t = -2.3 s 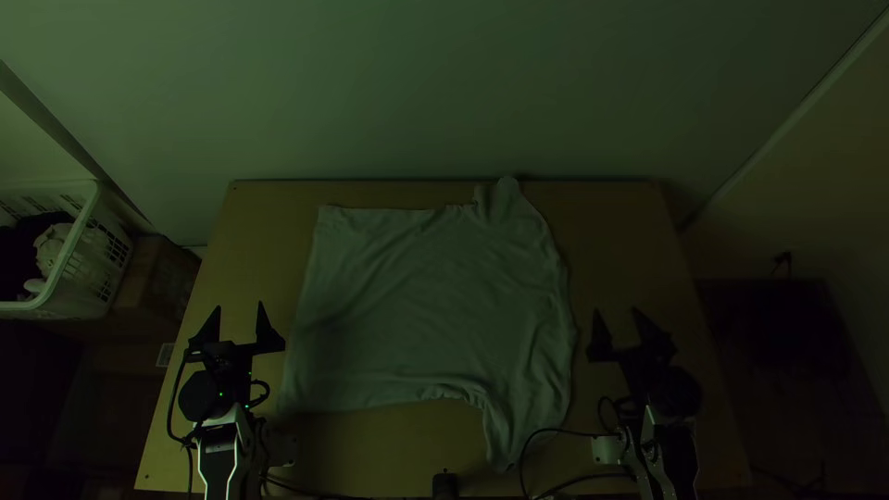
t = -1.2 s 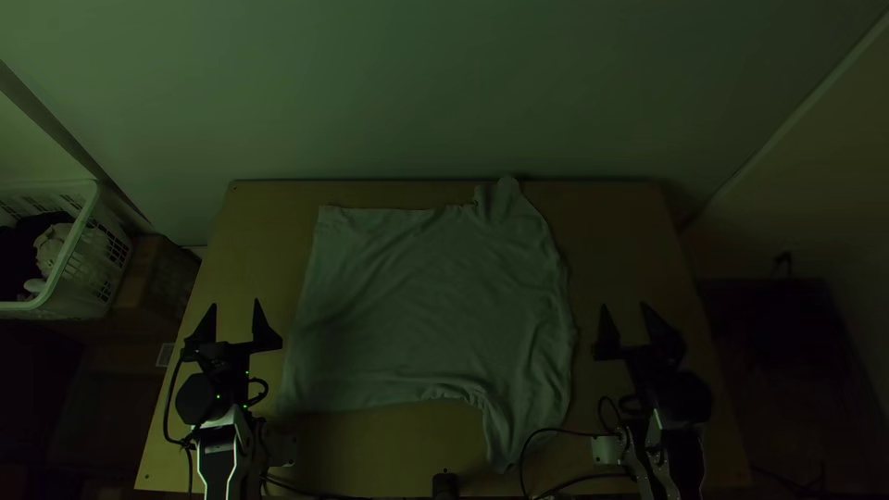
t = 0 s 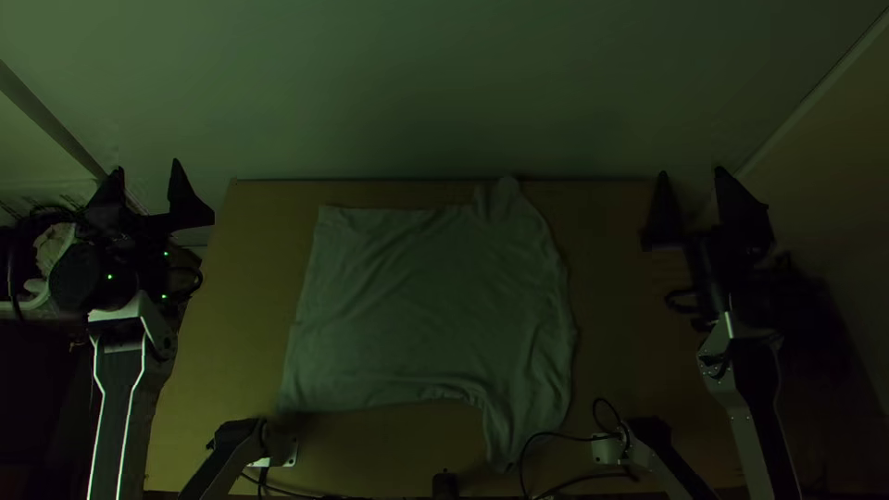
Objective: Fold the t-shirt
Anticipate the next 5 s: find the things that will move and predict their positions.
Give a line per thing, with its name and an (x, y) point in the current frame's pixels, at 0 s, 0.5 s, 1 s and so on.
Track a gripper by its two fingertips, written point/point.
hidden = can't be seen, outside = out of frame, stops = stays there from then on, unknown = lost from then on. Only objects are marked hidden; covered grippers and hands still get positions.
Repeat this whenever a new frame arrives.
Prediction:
robot's left gripper: (122, 161)/(187, 154) (183, 133)/(237, 131) (233, 146)/(276, 142) (259, 165)/(297, 162) (286, 196)/(321, 195) (301, 209)/(334, 210) (304, 208)/(337, 209) (310, 198)/(343, 201) (310, 200)/(343, 203) (309, 201)/(342, 203) (302, 196)/(329, 196)
robot's right gripper: (655, 164)/(715, 160) (616, 127)/(669, 122) (568, 133)/(609, 134) (540, 159)/(575, 165) (526, 185)/(560, 190) (526, 188)/(559, 193) (526, 194)/(559, 200) (524, 197)/(555, 204) stops

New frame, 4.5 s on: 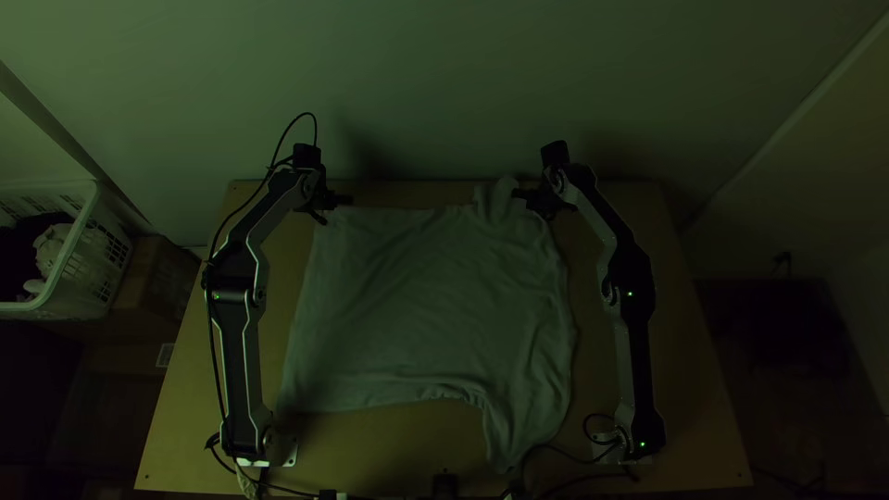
light grey t-shirt: (438, 311) (438, 310) (440, 303) (443, 293) (443, 299) (443, 306) (443, 313) stops
robot's left gripper: (309, 201)/(342, 203) (302, 196)/(329, 196) (299, 178)/(327, 178) (310, 174)/(310, 174) (307, 191)/(307, 191) (306, 208)/(306, 208) (299, 222)/(299, 222) (298, 236)/(298, 236) (280, 246)/(315, 245) (274, 240)/(311, 240) (262, 285)/(301, 290)
robot's right gripper: (517, 204)/(547, 210) (520, 203)/(550, 209) (540, 192)/(569, 201) (547, 177)/(578, 186) (550, 188)/(582, 195) (546, 210)/(580, 216) (539, 235)/(574, 238) (545, 253)/(580, 255) (548, 265)/(583, 267) (563, 271)/(601, 275) (553, 318)/(593, 322)

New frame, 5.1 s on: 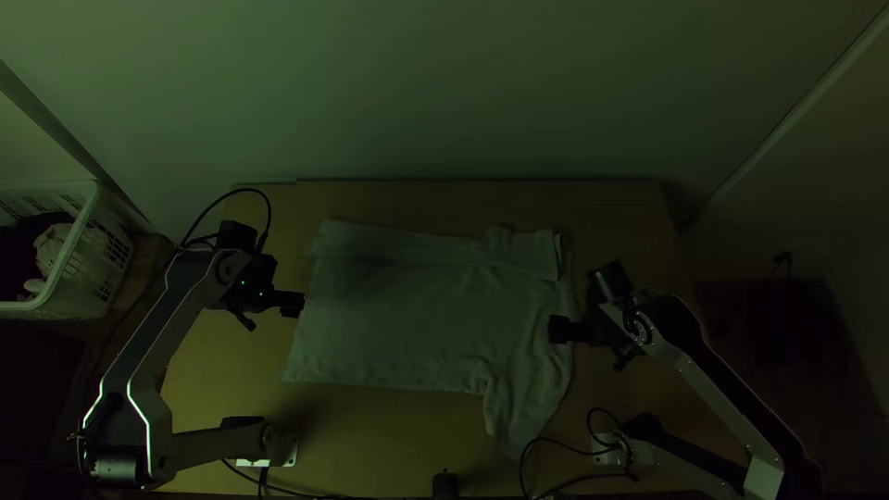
light grey t-shirt: (443, 318) (443, 318) (443, 318) (443, 318) (443, 318) (443, 318) (443, 318) (444, 315) (444, 305) (444, 291) (443, 276)
robot's left gripper: (261, 305)/(300, 311) (261, 351)/(297, 364) (263, 369)/(294, 388) (272, 367)/(301, 388) (278, 358)/(307, 381) (276, 357)/(305, 379) (276, 357)/(305, 379) (273, 341)/(304, 359) (272, 319)/(305, 335) (276, 290)/(310, 303) (285, 258)/(319, 268)
robot's right gripper: (547, 331)/(587, 334) (543, 367)/(583, 370) (546, 382)/(586, 383) (544, 382)/(584, 384) (544, 394)/(583, 394) (531, 409)/(570, 404) (523, 398)/(561, 390) (540, 371)/(577, 369) (544, 347)/(582, 347) (546, 311)/(583, 313) (547, 282)/(583, 287)

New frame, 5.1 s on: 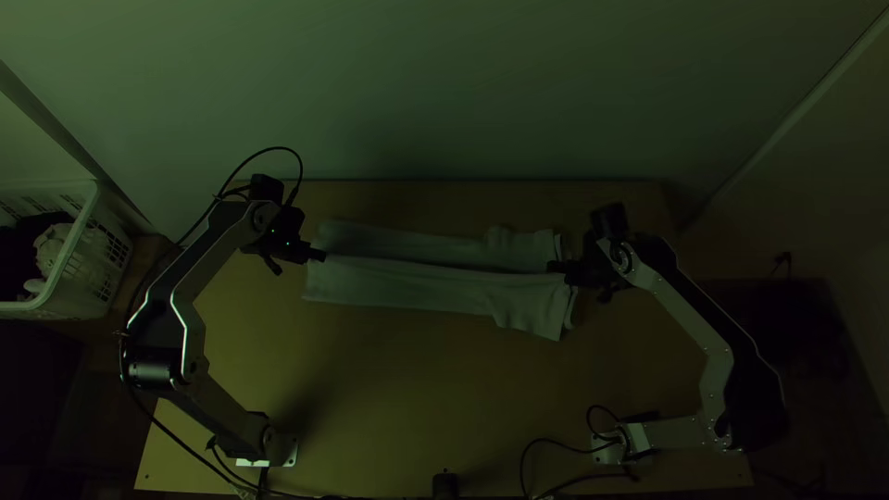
light grey t-shirt: (443, 274) (443, 268) (443, 265) (443, 264) (443, 264) (443, 264) (443, 264) (443, 264) (443, 264) (403, 264) (396, 260)
robot's left gripper: (287, 254)/(321, 263) (293, 240)/(326, 248) (297, 237)/(330, 244) (291, 231)/(325, 234) (297, 231)/(323, 224) (303, 246)/(324, 237) (310, 248)/(330, 240) (340, 249)/(361, 244) (340, 252)/(364, 247) (291, 256)/(316, 246) (251, 241)/(281, 230)
robot's right gripper: (547, 276)/(583, 281) (545, 258)/(578, 265) (543, 243)/(575, 251) (552, 232)/(585, 241) (578, 204)/(612, 216) (605, 175)/(638, 192) (619, 167)/(652, 185) (622, 165)/(655, 184) (622, 168)/(655, 187) (618, 180)/(651, 198) (618, 183)/(651, 201)

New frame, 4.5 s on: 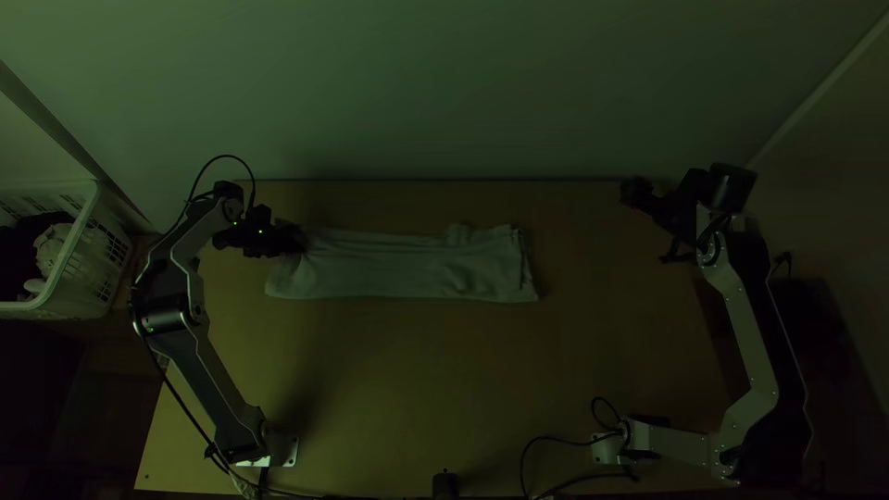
light grey t-shirt: (403, 264) (396, 260) (390, 257) (408, 257) (429, 258) stops
robot's left gripper: (291, 256)/(316, 246) (251, 241)/(281, 230) (296, 218)/(330, 212) (352, 217)/(387, 213) (410, 223)/(445, 221) (449, 235)/(482, 235) (456, 230)/(488, 226) (361, 167)/(398, 161) (228, 189)/(271, 181) (153, 248)/(207, 239) (206, 295)/(251, 289)
robot's right gripper: (618, 180)/(651, 198) (618, 183)/(651, 201) (622, 186)/(655, 203) (621, 203)/(654, 220) (620, 219)/(654, 236) (621, 235)/(655, 251) (616, 245)/(650, 260) (628, 224)/(668, 233) (681, 218)/(735, 220) (706, 277)/(769, 272) (656, 284)/(706, 286)

